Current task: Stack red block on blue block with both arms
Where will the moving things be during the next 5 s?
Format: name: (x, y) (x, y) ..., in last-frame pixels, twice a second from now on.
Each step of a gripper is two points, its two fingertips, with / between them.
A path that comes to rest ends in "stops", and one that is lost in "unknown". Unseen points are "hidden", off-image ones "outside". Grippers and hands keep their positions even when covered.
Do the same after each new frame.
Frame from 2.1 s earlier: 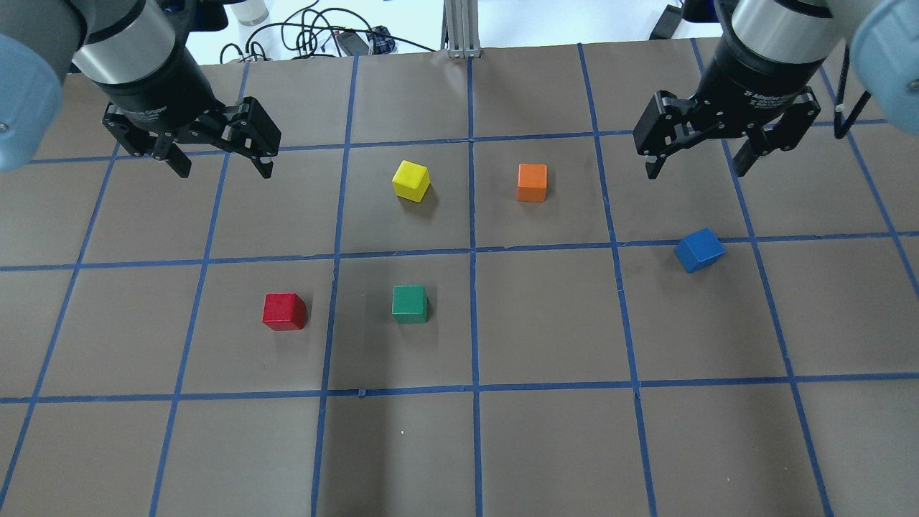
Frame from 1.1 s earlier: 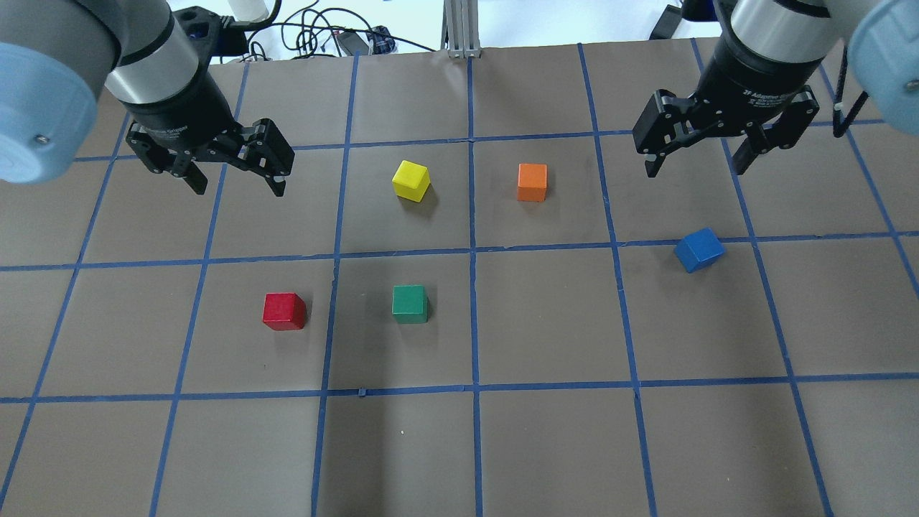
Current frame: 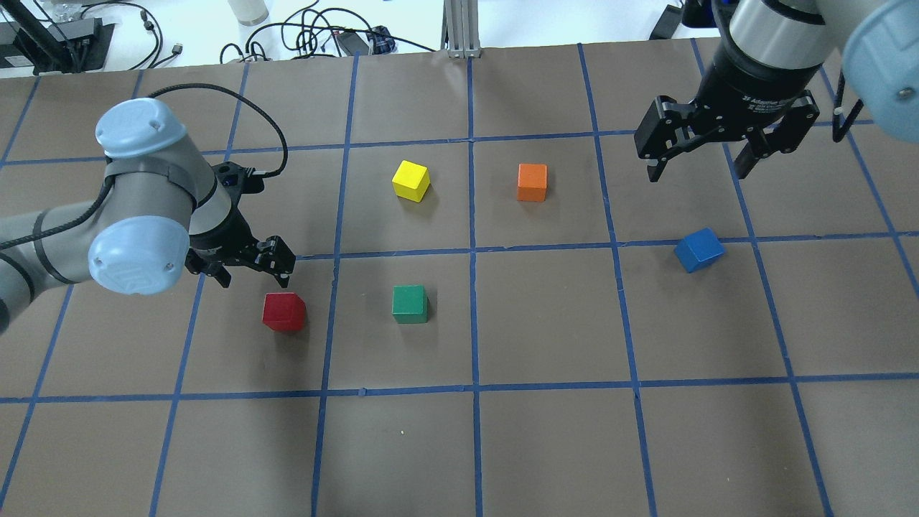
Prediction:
red block: (284, 312) (284, 312) (284, 312) (293, 288) (343, 251) (418, 236) (468, 248) (484, 248) stops
robot's left gripper: (229, 281)/(282, 280) (247, 306)/(298, 305) (253, 314)/(302, 314) (272, 295)/(301, 295) (321, 244)/(352, 244) (417, 241)/(449, 241) (453, 250)/(483, 249) (462, 243)/(503, 243) (410, 187)/(466, 184) (304, 163)/(367, 167) (211, 168)/(285, 173)
robot's right gripper: (651, 175)/(729, 173) (650, 180)/(728, 178) (650, 180)/(728, 178) (650, 180)/(728, 178) (650, 181)/(728, 179) (650, 181)/(728, 179) (651, 181)/(729, 179) (648, 181)/(725, 180) (645, 186)/(721, 185) (625, 173)/(694, 172) (542, 175)/(604, 170)

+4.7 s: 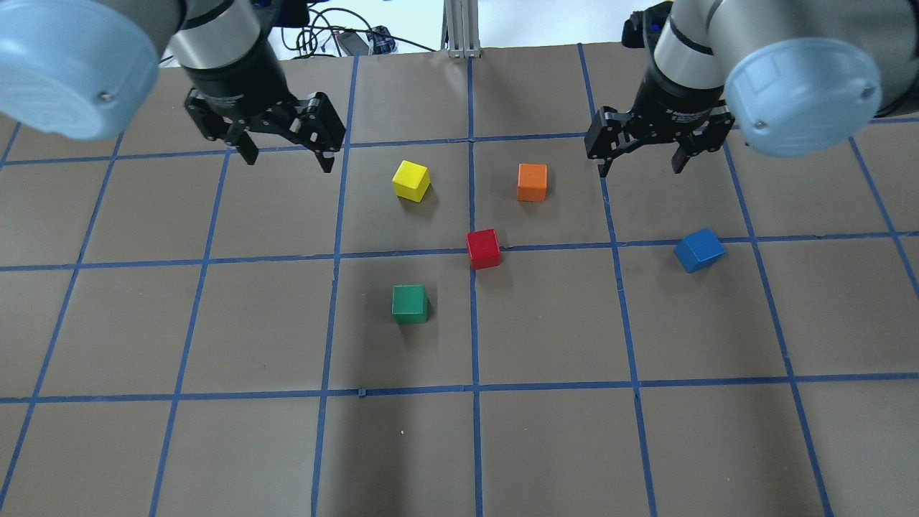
red block: (484, 248) (484, 248) (484, 248) (484, 248) (484, 248) (487, 248) (519, 236) (587, 217) (668, 214) (710, 226) (714, 237)
robot's left gripper: (263, 160)/(332, 165) (204, 173)/(277, 175) (210, 183)/(281, 183) (201, 180)/(273, 181) stops
robot's right gripper: (602, 172)/(669, 169) (513, 186)/(572, 180) (468, 220)/(521, 212) (458, 232)/(508, 222) (461, 249)/(510, 239) (468, 250)/(500, 244) (485, 236)/(515, 231) (583, 214)/(617, 209) (676, 221)/(706, 212) (691, 234)/(718, 222) (689, 241)/(715, 229)

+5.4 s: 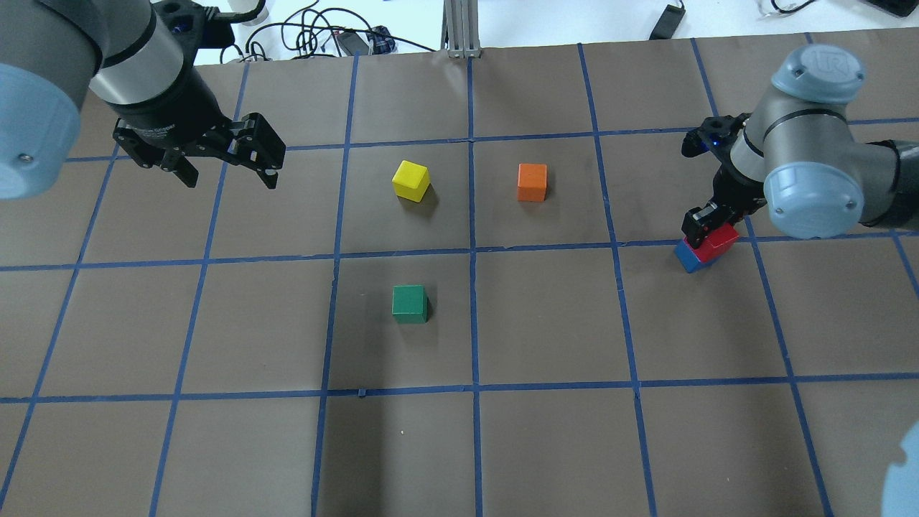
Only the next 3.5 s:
robot's right gripper: (690, 242)/(716, 230) (692, 240)/(718, 228) (692, 240)/(718, 228) (690, 242)/(721, 229) (692, 232)/(738, 213) (717, 188)/(779, 173) (650, 181)/(721, 170) (640, 193)/(714, 188)

